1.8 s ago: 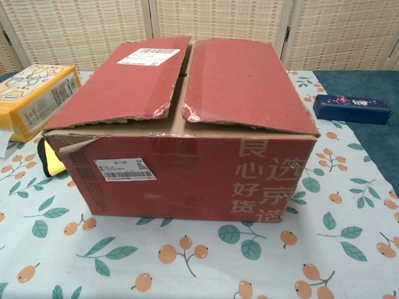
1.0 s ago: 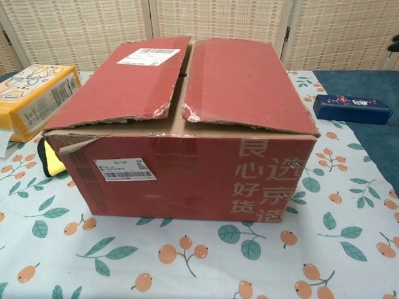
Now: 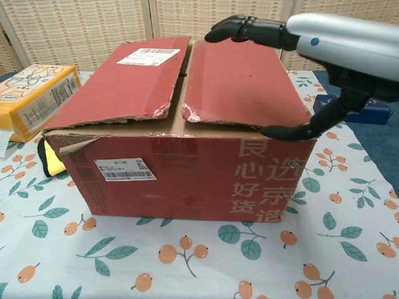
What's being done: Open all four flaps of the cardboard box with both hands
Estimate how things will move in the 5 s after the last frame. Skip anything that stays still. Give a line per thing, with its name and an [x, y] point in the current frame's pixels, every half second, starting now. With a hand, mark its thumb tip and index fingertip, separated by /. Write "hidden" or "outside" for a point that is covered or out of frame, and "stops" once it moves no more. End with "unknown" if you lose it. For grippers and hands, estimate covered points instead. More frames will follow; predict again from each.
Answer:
left robot hand: outside outside outside outside outside outside outside outside [45, 177]/[106, 82] [108, 158]/[169, 77] [136, 136]/[184, 66]
right robot hand: [262, 131]/[206, 39] [218, 132]/[166, 50] [192, 128]/[143, 50] [191, 111]/[143, 25] [250, 59]/[202, 4] outside outside outside outside outside outside

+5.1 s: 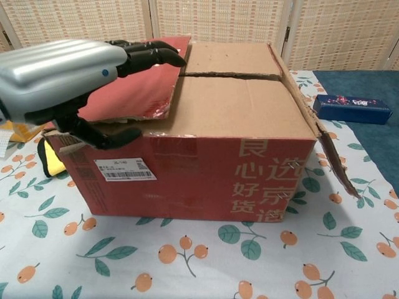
red cardboard box: [188, 130] [188, 129] [188, 128] [179, 122] [173, 120] [182, 128] [186, 132] stops
left robot hand: [140, 132]/[185, 64] [139, 109]/[177, 41] [127, 75]/[162, 7] [91, 35]/[117, 0] outside outside outside outside outside outside outside
right robot hand: outside outside outside outside outside outside [364, 65]/[327, 0] [306, 63]/[271, 0] [273, 78]/[239, 22] [254, 77]/[224, 33] [243, 55]/[220, 0]

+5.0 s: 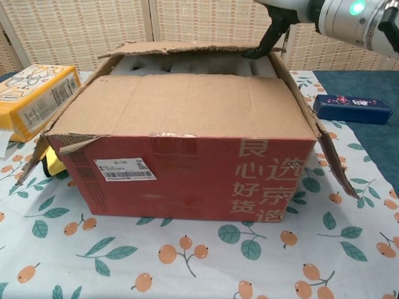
red cardboard box: [186, 131] [187, 115] [187, 115] [187, 127] [186, 132] [186, 132] [186, 132] [186, 131] [186, 119] [184, 105] [187, 124]
right robot hand: [243, 55]/[220, 0] [235, 1]/[215, 0] outside [247, 6]/[228, 0] [257, 33]/[235, 12] [259, 58]/[236, 26] [259, 64]/[236, 32] [261, 48]/[238, 26] [267, 9]/[240, 5] outside [343, 0]/[309, 0]

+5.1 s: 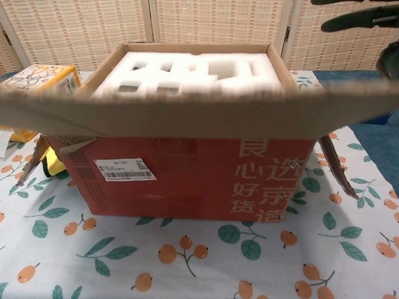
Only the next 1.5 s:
red cardboard box: [188, 130] [184, 161] stops
right robot hand: [343, 0]/[309, 0] [358, 0]/[327, 0] [398, 22]/[396, 0] outside

